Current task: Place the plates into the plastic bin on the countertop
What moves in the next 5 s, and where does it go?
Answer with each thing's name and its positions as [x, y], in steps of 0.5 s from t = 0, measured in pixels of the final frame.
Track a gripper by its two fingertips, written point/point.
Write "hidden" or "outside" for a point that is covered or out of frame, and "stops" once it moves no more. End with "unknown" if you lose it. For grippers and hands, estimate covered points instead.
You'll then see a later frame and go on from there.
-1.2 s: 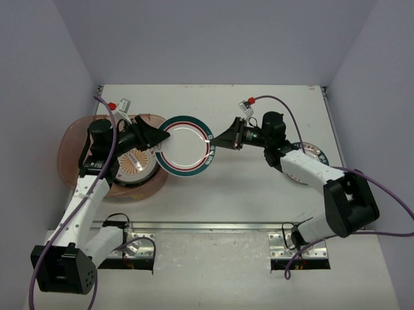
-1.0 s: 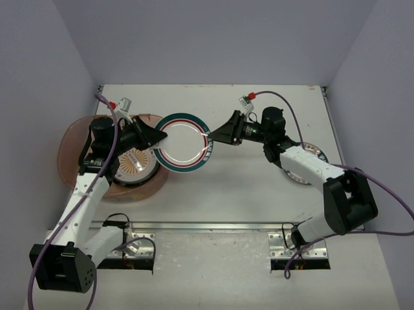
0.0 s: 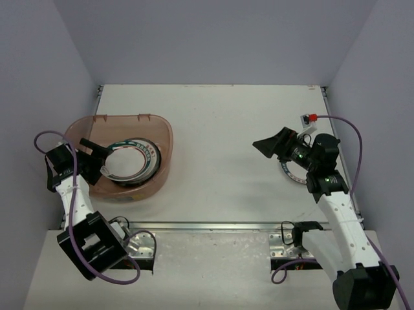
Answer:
plate with green and red rim: [126, 161] [135, 159] stops
plate with green lettered rim: [305, 163] [305, 163] [305, 163] [305, 163] [305, 163] [307, 162] [267, 157] [213, 160] [184, 158] [163, 145] [140, 141]
robot's left gripper: [103, 169]/[112, 151] [111, 170]/[126, 154] [98, 155]/[116, 140] [112, 161]/[131, 150] [115, 159]/[134, 149] [118, 158]/[137, 150] [127, 158]/[145, 151] [146, 157]/[158, 151] [153, 157]/[160, 153] [151, 152]/[151, 152] [120, 146]/[120, 146]
robot's right gripper: [255, 142]/[267, 145] [265, 146]/[283, 149] [268, 150]/[287, 156] [265, 151]/[286, 149] [276, 154]/[293, 150] [288, 158]/[288, 158] [245, 162]/[245, 162] [207, 176]/[207, 176] [185, 182]/[185, 182] [170, 190]/[172, 168] [220, 178]/[241, 154]

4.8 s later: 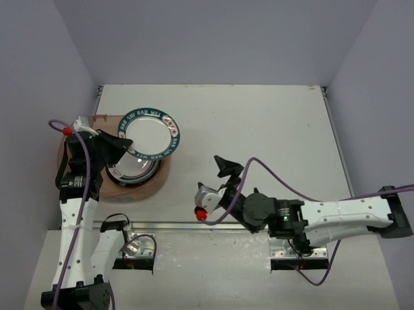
plate with green lettered rim: [149, 134] [127, 151] [132, 160] [130, 160] [130, 160] [130, 160] [132, 159] stops
robot's left gripper: [130, 142]/[130, 142] [112, 159]/[112, 159] [109, 173]/[122, 154] [105, 176]/[122, 159] [102, 153]/[123, 139] [94, 172]/[113, 155] [112, 175]/[128, 158] [111, 170]/[128, 154] [88, 141]/[115, 133] [96, 163]/[123, 160] [97, 164]/[124, 161]
robot's right gripper: [199, 183]/[214, 158] [226, 185]/[246, 162] [221, 173]/[243, 155] [222, 167]/[244, 154] [244, 134]/[268, 130] [255, 149]/[278, 144] [257, 153]/[280, 146] [255, 155]/[278, 148] [278, 160]/[304, 154] [284, 171]/[310, 164] [283, 173]/[309, 165]

